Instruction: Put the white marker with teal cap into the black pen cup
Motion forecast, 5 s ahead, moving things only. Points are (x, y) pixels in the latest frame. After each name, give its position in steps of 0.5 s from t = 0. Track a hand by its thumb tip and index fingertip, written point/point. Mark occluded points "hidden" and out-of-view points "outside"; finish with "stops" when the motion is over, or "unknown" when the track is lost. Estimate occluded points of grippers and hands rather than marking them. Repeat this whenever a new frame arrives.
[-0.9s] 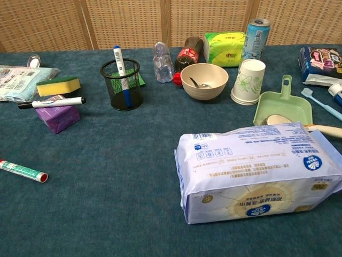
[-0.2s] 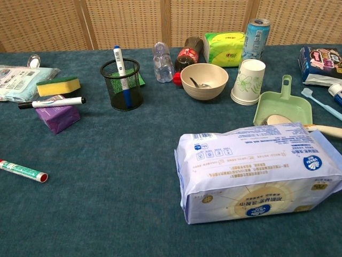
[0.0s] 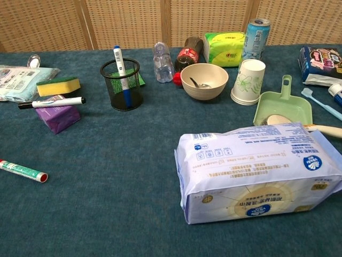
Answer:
teal and white marker with red cap: (17, 169) (17, 169) (17, 169) (17, 169) (17, 169) (16, 169) (14, 168) (5, 145) (2, 84) (2, 20) (51, 8)
five-fingered robot hand: outside outside (0, 165)/(4, 143) (0, 175)/(19, 156) (7, 177)/(23, 161) (13, 177)/(23, 165) (15, 175)/(22, 165) (7, 153)/(13, 141) (0, 92)/(0, 79) (0, 24)/(4, 14) (46, 9)/(54, 3)

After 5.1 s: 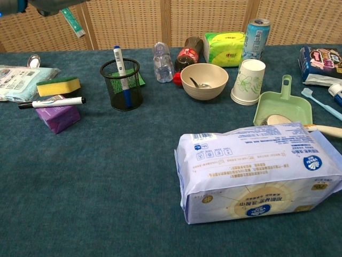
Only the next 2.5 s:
teal and white marker with red cap: (64, 9) (95, 21) (108, 31) (121, 66) (125, 73) (125, 73)
five-fingered robot hand: (58, 9)/(66, 3) (91, 24)/(99, 16) (103, 32)/(113, 25) (108, 32)/(126, 21) (81, 0)/(103, 0) outside

